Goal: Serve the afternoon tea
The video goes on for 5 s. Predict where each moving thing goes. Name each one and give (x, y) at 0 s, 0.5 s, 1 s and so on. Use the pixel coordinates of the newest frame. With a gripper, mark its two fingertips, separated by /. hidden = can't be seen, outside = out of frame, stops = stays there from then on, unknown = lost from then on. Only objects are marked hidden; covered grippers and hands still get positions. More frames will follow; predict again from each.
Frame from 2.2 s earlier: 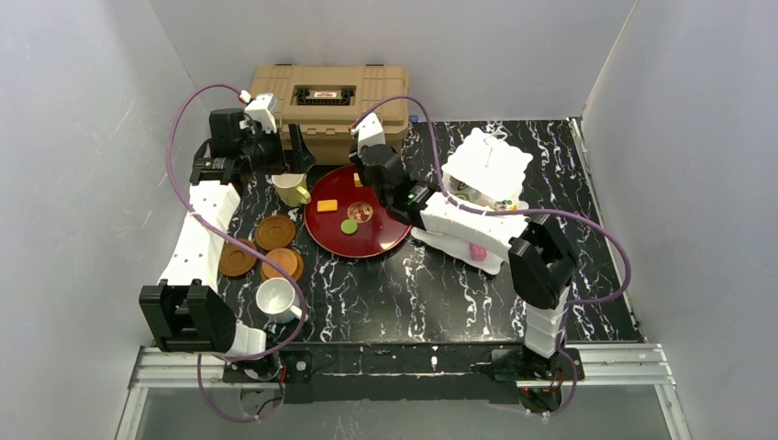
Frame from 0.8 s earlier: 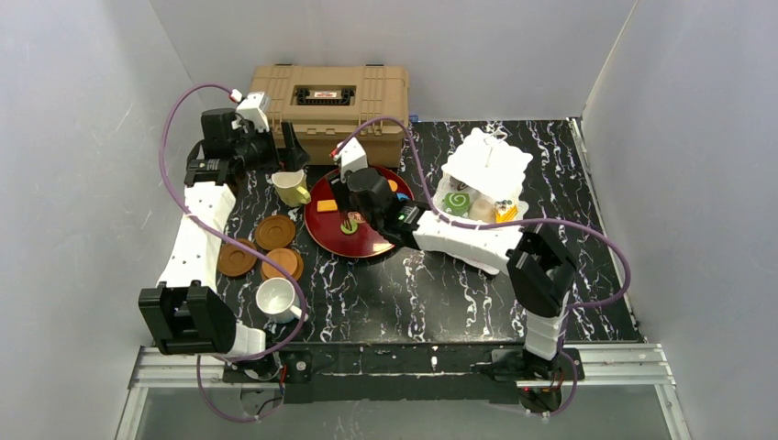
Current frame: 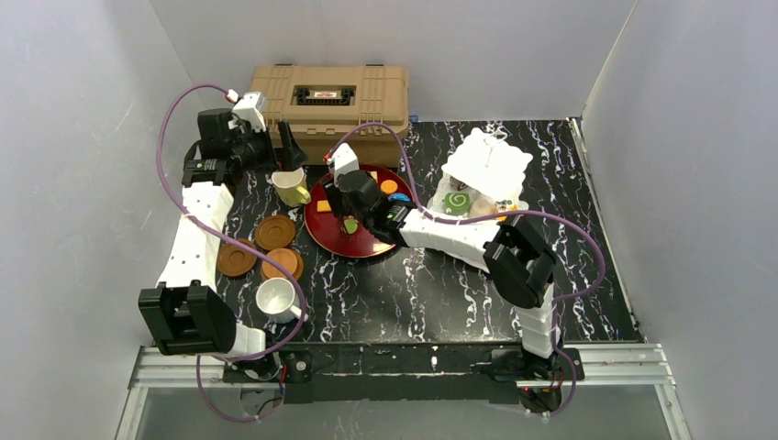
green macaron: (350, 225) (352, 217) hidden hidden hidden hidden hidden hidden (468, 173) stops
metal serving tongs: (339, 202) (339, 195) (382, 170) (442, 139) (452, 140) (457, 144) (461, 148) (458, 147) (439, 140) (376, 140) (336, 169)
robot's left gripper: (274, 157)/(306, 156) (273, 157)/(305, 155) (272, 158)/(304, 157) (272, 158)/(304, 157) (274, 159)/(306, 158) (274, 159)/(306, 159) (274, 160)/(306, 159) (274, 160)/(306, 159) (274, 160)/(306, 159) (266, 166)/(298, 162) (258, 165)/(291, 160)
robot's right gripper: (330, 195)/(344, 187) (333, 191)/(342, 186) (354, 136)/(365, 130) (438, 114)/(453, 110) (449, 128)/(463, 124) (454, 123)/(468, 119) (463, 125)/(477, 122) (456, 128)/(479, 123) (434, 113)/(446, 109) (361, 131)/(371, 126) (320, 173)/(331, 166)

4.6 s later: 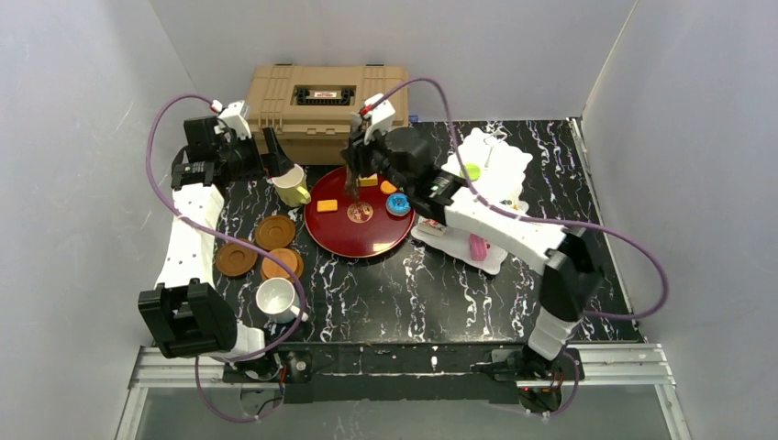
orange rectangular biscuit: (327, 205) (327, 205) (327, 205) (327, 205) (327, 205) (326, 205) (343, 184) (366, 161) (440, 126) (501, 110) hidden
metal serving tongs: (354, 157) (330, 174) (326, 175) (326, 175) (327, 175) (326, 175) (351, 155) (381, 133) (460, 103) (530, 96) (513, 103)
robot's right gripper: (341, 150)/(352, 145) (316, 169)/(327, 162) (311, 168)/(323, 159) (312, 168)/(324, 158) (314, 167)/(326, 157) (314, 171)/(322, 163) (321, 173)/(328, 167) (368, 121)/(378, 114) (453, 88)/(467, 85) (533, 73)/(550, 74) (517, 77)/(533, 77)

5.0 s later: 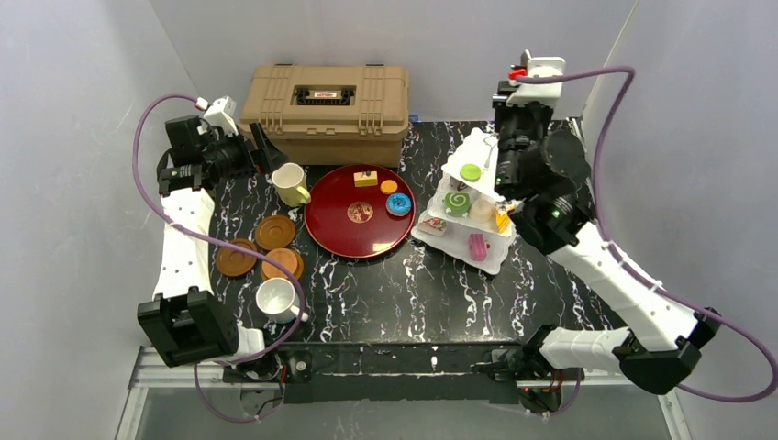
metal serving tongs: (513, 103) (519, 108) (519, 113) (518, 120) (542, 118) (552, 131) (564, 151) (567, 161) stops
robot's left gripper: (258, 163)/(287, 157) (258, 163)/(287, 157) (258, 163)/(288, 157) (263, 163)/(292, 158) (340, 141)/(365, 152) (426, 121)/(442, 140) (481, 130)/(486, 157) (498, 127)/(498, 146) (500, 132)/(499, 137) (500, 127)/(497, 142) (501, 137)/(501, 139)
robot's right gripper: (518, 77)/(534, 77) (535, 82)/(549, 83) (516, 96)/(529, 96) (515, 104)/(535, 104) (535, 99)/(557, 100) (539, 115)/(543, 115) (566, 139)/(570, 139) (557, 148)/(561, 148) stops

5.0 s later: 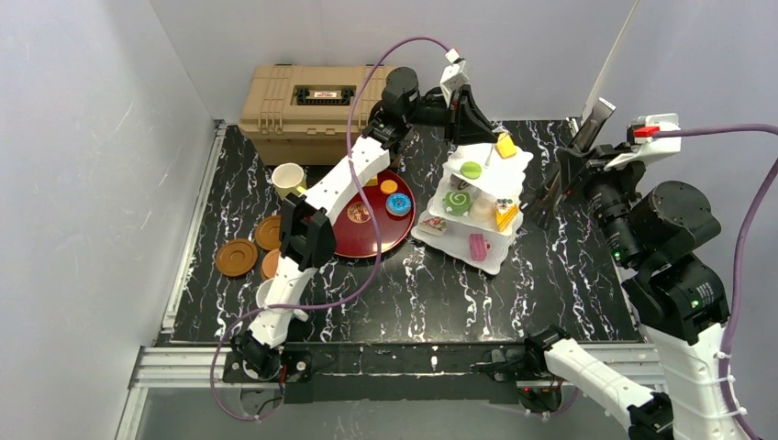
green macaron: (470, 169) (469, 173) (469, 180) (470, 184) (470, 184) hidden hidden (471, 184) (474, 185) stops
orange rectangular biscuit: (506, 146) (512, 159) (517, 175) (519, 184) (517, 184) (517, 184) (515, 184) (514, 186) (517, 188) stops
metal serving tongs: (571, 160) (566, 163) (563, 165) (563, 167) (567, 167) (574, 168) (582, 167) (587, 167) (588, 167) (588, 168) (579, 161)
white three-tier stand: (475, 205) (479, 212) (480, 220) (480, 225) stops
pink cake slice: (478, 247) (469, 256) (460, 263) stops
yellow layered cake wedge: (506, 218) (496, 230) (487, 241) (481, 247) stops
round cream pastry: (481, 210) (477, 218) (472, 225) (469, 228) stops
robot's left gripper: (501, 137)/(500, 140) (501, 142)/(500, 143) (495, 153)/(494, 155) (502, 149)/(488, 177) (482, 132)/(483, 163) (492, 156)/(503, 186) (502, 140)/(506, 154) (505, 157)/(503, 169) (507, 163)/(506, 164) (513, 167)/(512, 169) (520, 143)/(501, 184)
robot's right gripper: (560, 147)/(563, 146) (555, 150)/(558, 149) (554, 151)/(558, 151) (553, 152)/(557, 152) (559, 151)/(562, 151) (565, 153)/(568, 152) (575, 151)/(579, 151) stops

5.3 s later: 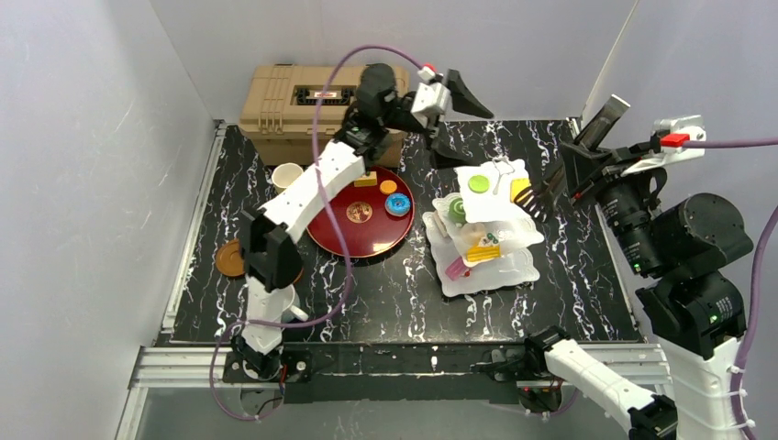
blue donut: (399, 204) (399, 204) hidden hidden hidden (399, 204) (399, 204) (399, 204) (401, 201) (404, 207) (415, 222)
metal serving tongs: (573, 157) (521, 123) (419, 124) (350, 152) (354, 165) (368, 176) hidden hidden hidden hidden (430, 201)
robot's left gripper: (493, 117)/(483, 162) (383, 90)/(402, 129) (306, 147)/(338, 163) (288, 174)/(321, 178) (285, 172)/(317, 174) (288, 171)/(320, 174) (290, 172)/(321, 174) (290, 169)/(320, 171) (290, 168)/(321, 169) stops
robot's right gripper: (561, 141)/(565, 141) (511, 110)/(514, 108) (361, 134)/(364, 132) (346, 144)/(349, 143) (360, 163)/(363, 162) (362, 165)/(376, 161) (368, 161)/(385, 157) (373, 170)/(389, 167) (380, 166)/(386, 164) (367, 166)/(373, 163) (421, 190)/(427, 186)

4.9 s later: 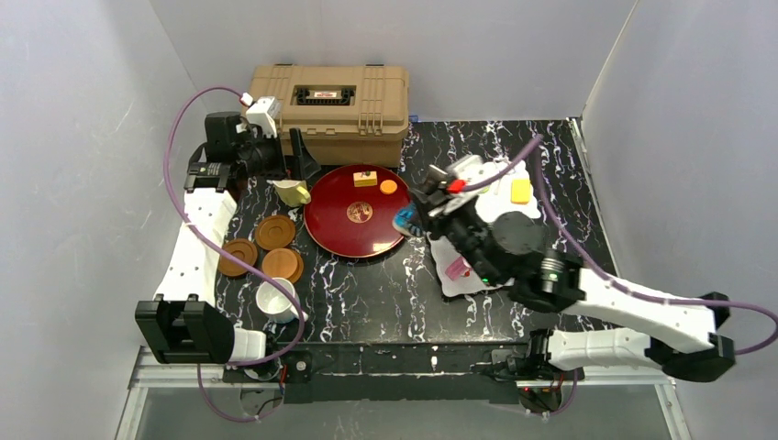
blue donut: (406, 220) (474, 236) (509, 236) (518, 232) (516, 233) (517, 233) hidden hidden hidden (518, 233) (518, 233)
metal serving tongs: (422, 199) (483, 216) (517, 215) (523, 222) (518, 224) (517, 227) (511, 228) (502, 212) (450, 194) (354, 175) (344, 160)
robot's right gripper: (410, 187)/(417, 183) (472, 200)/(479, 197) (509, 200)/(517, 197) (520, 204)/(527, 202) (507, 209)/(514, 207) (511, 209)/(519, 207) (511, 210)/(530, 206) (526, 196)/(534, 193) (437, 186)/(443, 182) (347, 168)/(351, 165) (344, 158)/(349, 156)

